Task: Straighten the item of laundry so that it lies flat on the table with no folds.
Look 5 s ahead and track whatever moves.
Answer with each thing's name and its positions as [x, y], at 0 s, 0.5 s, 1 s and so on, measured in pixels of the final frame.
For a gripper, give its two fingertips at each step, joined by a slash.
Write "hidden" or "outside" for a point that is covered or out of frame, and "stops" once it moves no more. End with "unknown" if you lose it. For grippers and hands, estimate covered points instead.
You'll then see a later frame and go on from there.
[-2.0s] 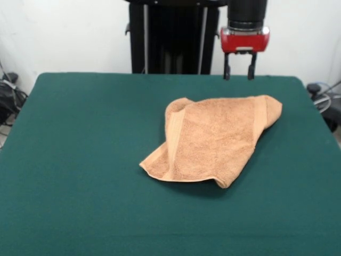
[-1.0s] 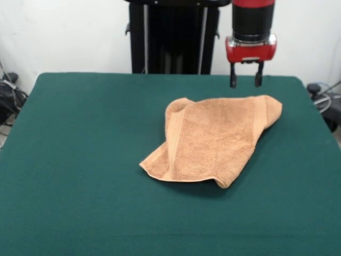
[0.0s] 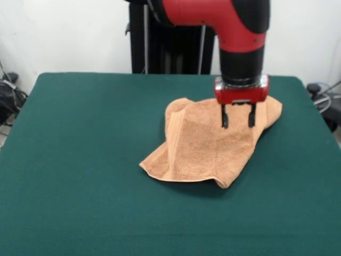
gripper: [248, 128]/[229, 129] [223, 144]/[205, 144] [220, 147]/[202, 148] [220, 146]/[202, 147] [224, 144]/[205, 145] [237, 127]/[218, 129] [229, 121]/[208, 124] [223, 140]/[201, 143] [209, 149]/[188, 151] [201, 153]/[180, 154] [199, 141]/[178, 143]

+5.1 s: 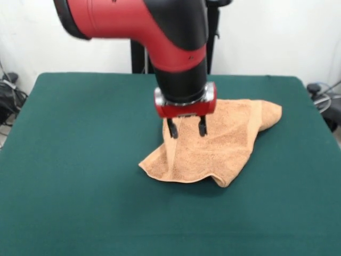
gripper: [200, 135]/[179, 137] [192, 124]/[169, 126] [158, 136]/[135, 137] [142, 144]/[119, 145] [149, 153]/[126, 154] [155, 154]/[132, 155] [156, 158]/[133, 159] [161, 175]/[139, 177] [167, 187]/[147, 189] [169, 189]/[148, 191] [170, 185]/[148, 186]

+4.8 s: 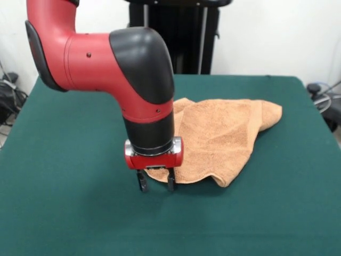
gripper: [169, 189]/[148, 191] [169, 178]/[147, 180] [161, 173]/[138, 175] [161, 167]/[139, 169] [174, 152]/[154, 154] [177, 150]/[157, 153] [178, 152]/[159, 155] [165, 150]/[146, 153] [151, 147]/[130, 148] [151, 147]/[130, 149] [154, 157]/[134, 159]

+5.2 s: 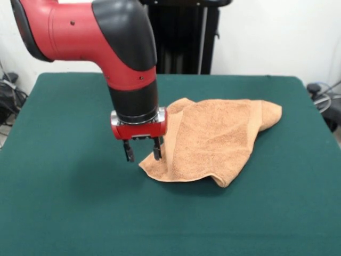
orange towel: [209, 139] [209, 139] [209, 139] [209, 139] [209, 139] [209, 139] [209, 138] [207, 136] [198, 140] [195, 141] [193, 141]
gripper: [155, 159]/[136, 161] [160, 163]/[141, 165] [152, 164]/[147, 165] [149, 165]/[149, 165] [149, 165]/[149, 165] [149, 165]/[149, 165] [146, 159]/[146, 159] [144, 144]/[144, 144] [121, 139]/[121, 139] [124, 140]/[124, 140] [126, 138]/[126, 138]

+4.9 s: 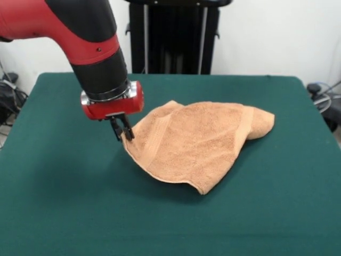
orange towel: [196, 142] [183, 135] [170, 130] [168, 130] [168, 130] [164, 129] [152, 127] [132, 122] [114, 116] [112, 115] [106, 112]
gripper: [128, 140]/[128, 140] [116, 115]/[116, 115] [98, 93]/[98, 93] [97, 95]/[97, 95] [99, 96]/[99, 96] [94, 95]/[94, 95] [84, 94]/[84, 94] [62, 87]/[62, 87] [49, 77]/[49, 77] stops

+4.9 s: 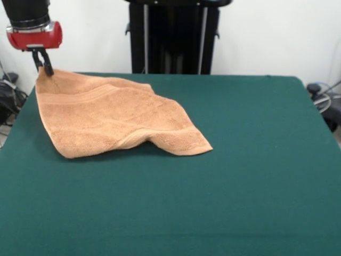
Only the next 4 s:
orange towel: [111, 115] [84, 100] [58, 86] [41, 79] [32, 70] [24, 57] [7, 40] [5, 25] [18, 20]
gripper: [49, 75]/[49, 75] [32, 51]/[32, 51] [12, 10]/[12, 10] outside outside outside outside outside outside

